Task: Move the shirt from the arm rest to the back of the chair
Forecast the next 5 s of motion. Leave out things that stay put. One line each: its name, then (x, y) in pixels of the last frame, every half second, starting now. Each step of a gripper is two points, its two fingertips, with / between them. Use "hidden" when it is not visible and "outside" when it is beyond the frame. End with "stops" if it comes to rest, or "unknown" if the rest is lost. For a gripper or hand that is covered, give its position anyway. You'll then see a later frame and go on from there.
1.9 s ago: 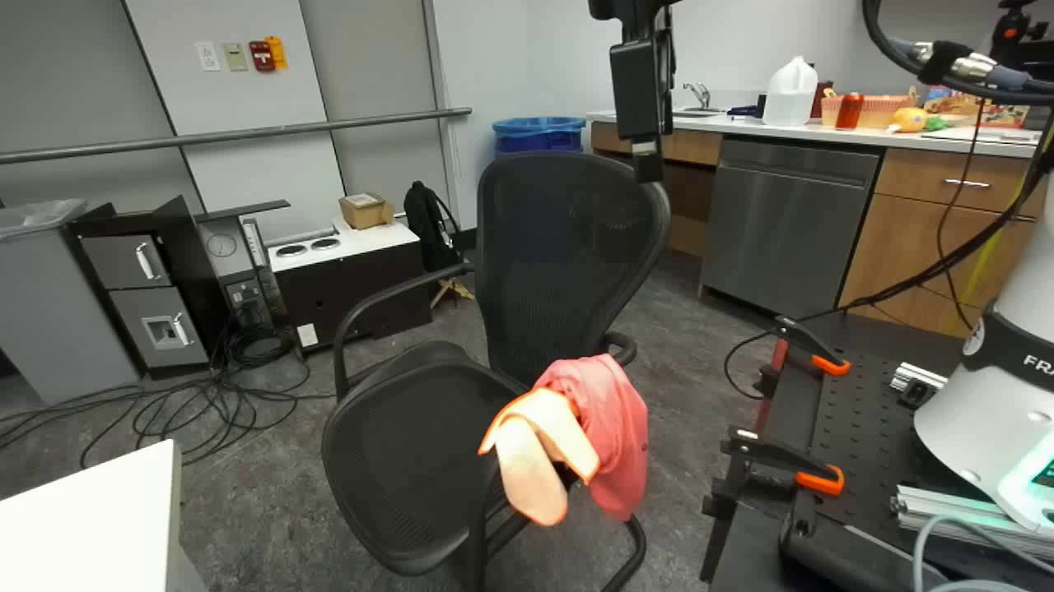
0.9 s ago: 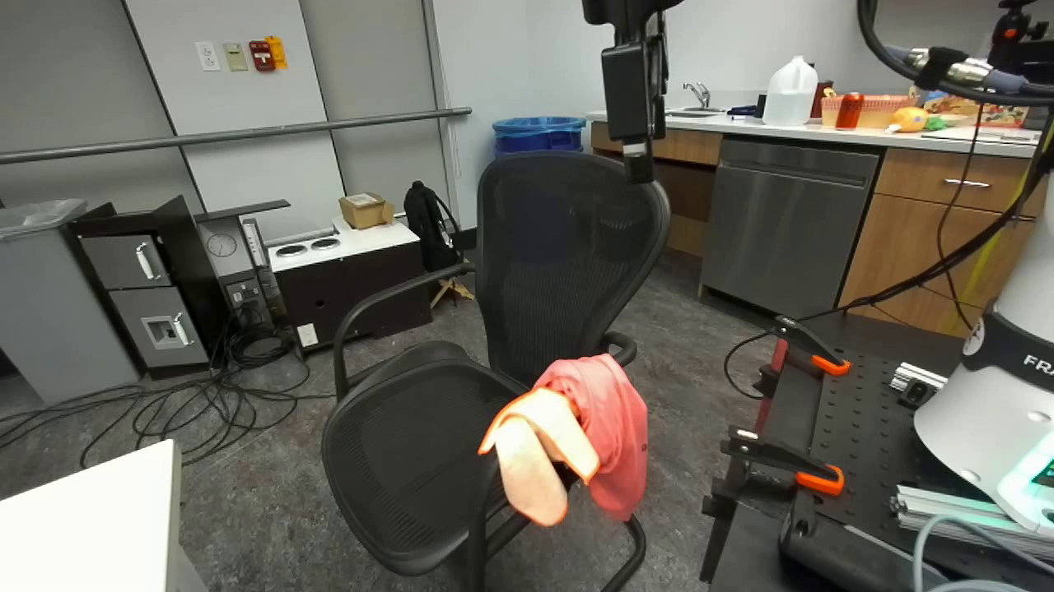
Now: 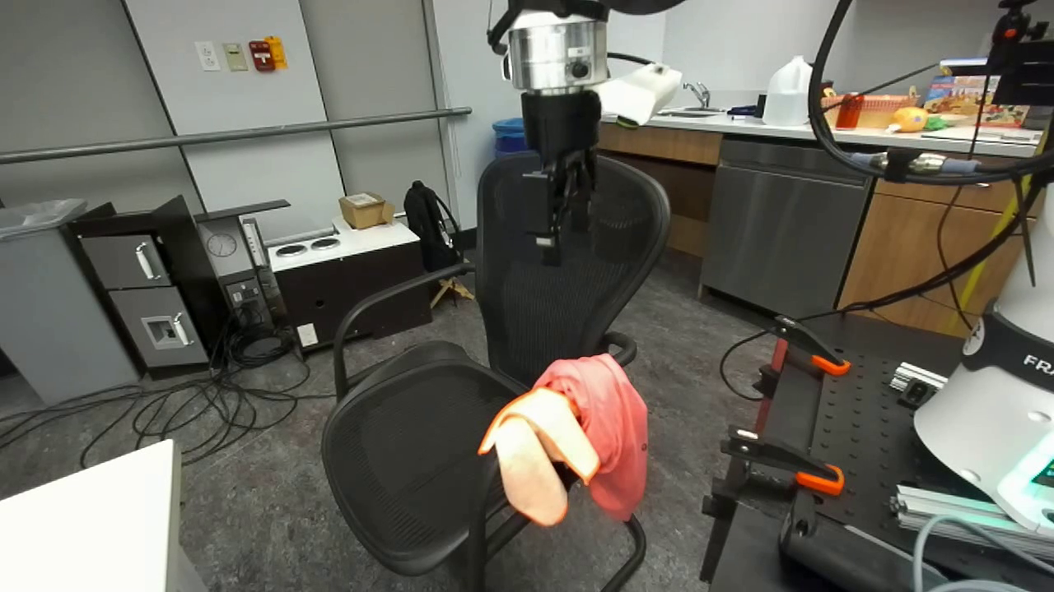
pink and orange shirt: (576, 434) (576, 434) (576, 434) (576, 434) (578, 435) (588, 430) (591, 419) (579, 396) (588, 324) (594, 261) (591, 227)
gripper: (577, 231)/(551, 262) (587, 301)/(560, 333) (593, 332)/(565, 362) (588, 349)/(558, 378) (596, 364)/(567, 393) (595, 364)/(581, 377) (585, 355)/(578, 362) (567, 325)/(560, 332) (579, 249)/(571, 254) (599, 186)/(590, 189) (609, 154)/(599, 154)

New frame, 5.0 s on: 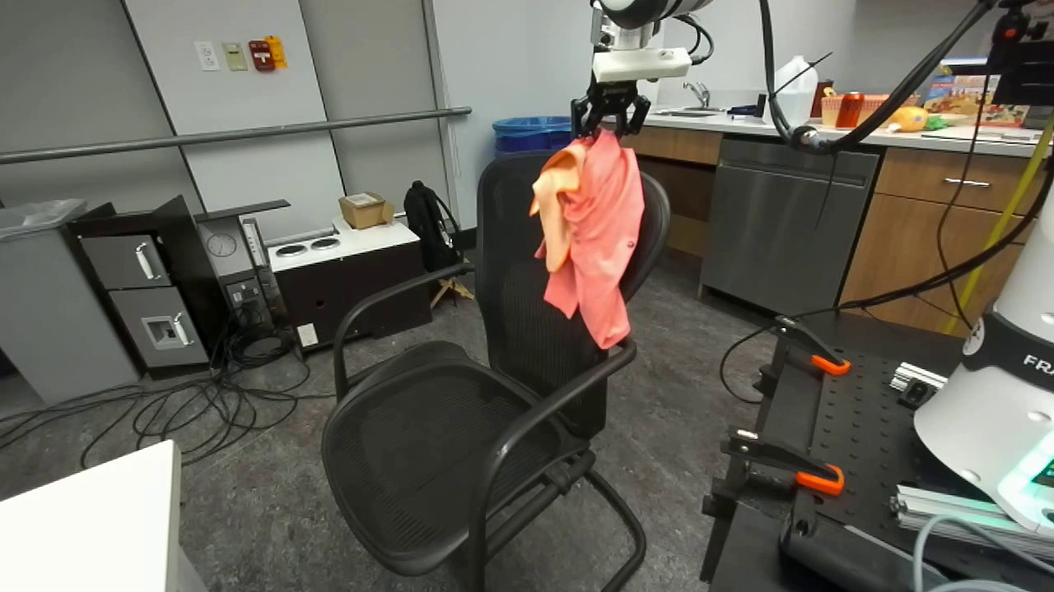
pink and orange shirt: (591, 227) (590, 196) (593, 181) (591, 192) stops
gripper: (609, 154)/(599, 154) (619, 127)/(609, 126) (636, 115)/(626, 114) (658, 130)/(629, 130) (670, 131)/(624, 132) (679, 113)/(632, 117) (689, 77)/(639, 79) (707, 44)/(654, 45) (740, 17)/(687, 17) (738, 7)/(685, 1) (740, 8)/(687, 1)

